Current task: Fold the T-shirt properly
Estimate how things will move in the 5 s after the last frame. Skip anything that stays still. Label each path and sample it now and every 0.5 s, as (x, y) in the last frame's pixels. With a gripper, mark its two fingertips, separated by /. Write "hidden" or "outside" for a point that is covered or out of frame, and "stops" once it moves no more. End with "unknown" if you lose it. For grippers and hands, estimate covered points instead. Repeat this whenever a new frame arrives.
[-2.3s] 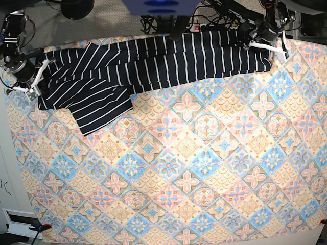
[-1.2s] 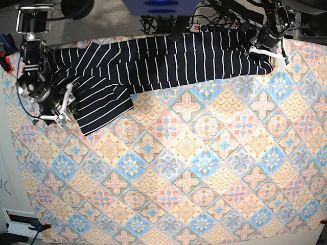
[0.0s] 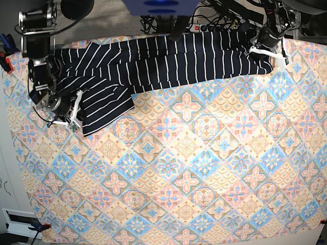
navy striped T-shirt: (144, 71) (145, 68) (150, 65) stops
robot's left gripper: (247, 53)/(247, 53) (247, 57)/(247, 57) (247, 57)/(247, 58) (247, 58)/(247, 58) (248, 57)/(247, 58) (248, 58)/(247, 58) (258, 53)/(252, 57) (264, 53)/(254, 59) (273, 49)/(261, 55) (277, 47)/(265, 52) (263, 53)/(251, 56)
robot's right gripper: (82, 113)/(81, 114) (58, 97)/(58, 97) (50, 68)/(49, 69) (58, 87)/(58, 87) (50, 84)/(49, 84) (58, 78)/(50, 84) (94, 66)/(90, 70) (101, 70)/(100, 72) (103, 73)/(102, 74) (103, 74)/(102, 75) (104, 71)/(103, 72)

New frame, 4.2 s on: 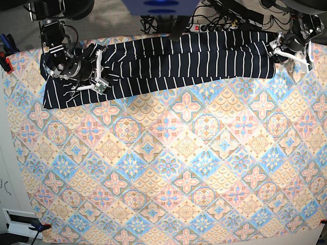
navy striped T-shirt: (152, 64) (152, 64) (152, 64) (152, 64) (169, 72) (151, 73) (147, 73) (142, 73) stops
robot's left gripper: (277, 49)/(265, 55) (266, 50)/(254, 54) (263, 53)/(250, 55) (257, 57)/(256, 57) (275, 75)/(274, 76) (227, 81)/(226, 81) (189, 85)/(187, 85) (169, 82)/(168, 82) (170, 83)/(162, 81) (217, 79)/(210, 77) (237, 70)/(230, 70)
robot's right gripper: (103, 73)/(102, 74) (104, 72)/(103, 74) (104, 71)/(103, 72) (103, 72)/(103, 73) (107, 78)/(106, 80) (106, 78)/(105, 80) (99, 79)/(98, 81) (94, 81)/(93, 82) stops

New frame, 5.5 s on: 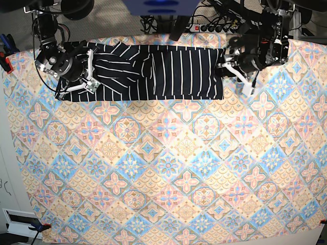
navy striped T-shirt: (140, 72) (135, 73) (147, 77) (149, 77) (150, 78) (150, 77) (151, 77) (148, 83) (139, 98) (159, 100) (170, 98)
robot's left gripper: (216, 68)/(210, 68) (207, 72)/(203, 72) (216, 77)/(214, 77) (223, 76)/(220, 76) (223, 76)/(221, 76) (223, 76)/(220, 76) (223, 76)/(221, 76) (220, 76)/(218, 76) (203, 85)/(201, 85) (194, 87)/(192, 87) (194, 88)/(192, 89)
robot's right gripper: (94, 81)/(93, 82) (84, 81)/(83, 82) (71, 82)/(61, 89) (72, 77)/(62, 82) (73, 70)/(64, 74) (82, 69)/(73, 72) (95, 71)/(87, 74) (85, 70)/(84, 70) (78, 105)/(77, 106) (133, 104)/(131, 106) (181, 96)/(180, 97)

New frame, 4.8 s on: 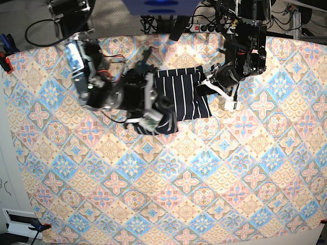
navy striped T-shirt: (169, 99) (171, 97) (172, 94) (174, 93) (174, 93) (174, 93) (174, 93) (176, 91) (175, 91) (176, 92) (178, 97)
robot's left gripper: (194, 88)/(192, 89) (195, 88)/(192, 88) (195, 88)/(193, 88) (201, 87)/(198, 87) (199, 88)/(197, 88) (200, 90)/(198, 90) (208, 88)/(191, 90) (231, 82)/(213, 87) (209, 99)/(195, 98) (203, 104)/(201, 104) (206, 126)/(204, 126)
robot's right gripper: (163, 100)/(162, 102) (186, 92)/(185, 95) (186, 104)/(180, 114) (149, 118)/(145, 122) (169, 103)/(167, 107) (178, 80)/(177, 84) (175, 88)/(173, 92) (182, 96)/(180, 100) (181, 97)/(179, 101) (174, 102)/(172, 106) (174, 102)/(172, 106)

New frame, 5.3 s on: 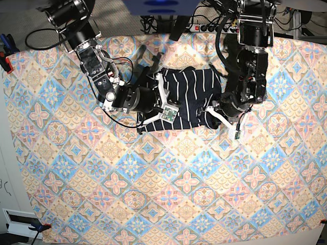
navy striped T-shirt: (178, 100) (179, 99) (179, 99) (178, 99) (173, 100) (166, 111) (159, 119) (158, 121) (159, 122) (149, 127) (120, 137)
robot's left gripper: (206, 120)/(204, 120) (239, 114)/(223, 115) (198, 74)/(192, 72) (198, 73)/(194, 72) (202, 91)/(198, 91) (184, 124)/(180, 123) (177, 133)/(173, 132) (226, 107)/(221, 107) (230, 80)/(226, 80) (228, 80)/(223, 80) (228, 82)/(224, 82)
robot's right gripper: (174, 102)/(172, 106) (163, 111)/(161, 115) (150, 133)/(148, 137) (152, 124)/(150, 127) (134, 106)/(132, 109) (130, 86)/(128, 90) (128, 93)/(126, 97) (170, 108)/(167, 112) (175, 97)/(174, 98) (176, 99)/(175, 100) (139, 123)/(138, 124)

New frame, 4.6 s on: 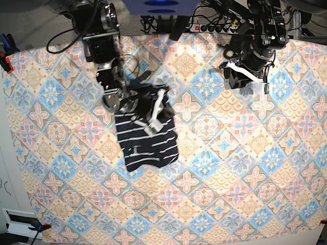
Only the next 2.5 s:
navy striped T-shirt: (146, 128) (113, 139) (93, 145) stops
robot's left gripper: (228, 81)/(224, 81) (228, 82)/(224, 82) (228, 82)/(224, 82) (239, 62)/(234, 62) (247, 19)/(242, 19) outside
robot's right gripper: (170, 106)/(170, 106) (130, 126)/(130, 126) (113, 137)/(112, 137) (90, 107)/(89, 107) (75, 34)/(74, 34) outside

